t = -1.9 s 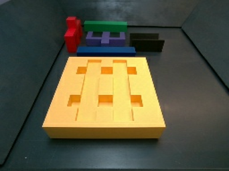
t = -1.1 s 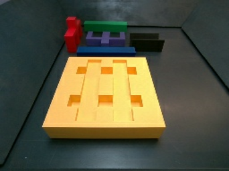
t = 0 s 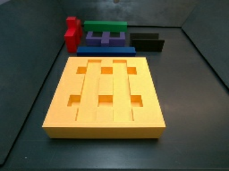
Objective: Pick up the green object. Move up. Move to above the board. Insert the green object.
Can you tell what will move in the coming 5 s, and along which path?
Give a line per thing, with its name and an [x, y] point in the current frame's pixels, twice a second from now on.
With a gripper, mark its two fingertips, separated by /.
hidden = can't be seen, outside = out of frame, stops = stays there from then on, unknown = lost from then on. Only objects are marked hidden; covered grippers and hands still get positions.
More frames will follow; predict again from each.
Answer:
robot gripper: [116, 3]/[117, 0] [111, 6]/[111, 1] [106, 10]/[106, 5] [106, 15]/[106, 9] [104, 17]/[105, 11] [105, 22]/[106, 16] [103, 27]/[104, 20] [102, 30]/[103, 24] stops

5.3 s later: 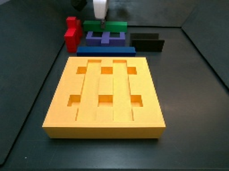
green bar: [105, 26] [106, 15] hidden hidden hidden hidden hidden hidden hidden [102, 7] [96, 32]
robot gripper: [103, 29]/[103, 25] [103, 17]/[104, 14] outside outside outside outside outside outside outside outside outside

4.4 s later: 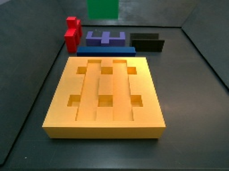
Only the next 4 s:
green bar: [103, 1] [97, 27] [91, 53] [87, 70] [84, 81] [85, 82] [88, 81] [88, 85] [88, 87]
robot gripper: outside outside [99, 63]/[78, 62] [97, 70]/[77, 69] [94, 81]/[75, 80] [95, 82]/[76, 81] [98, 81]/[79, 81] [98, 84]/[79, 84] [98, 86]/[78, 86]

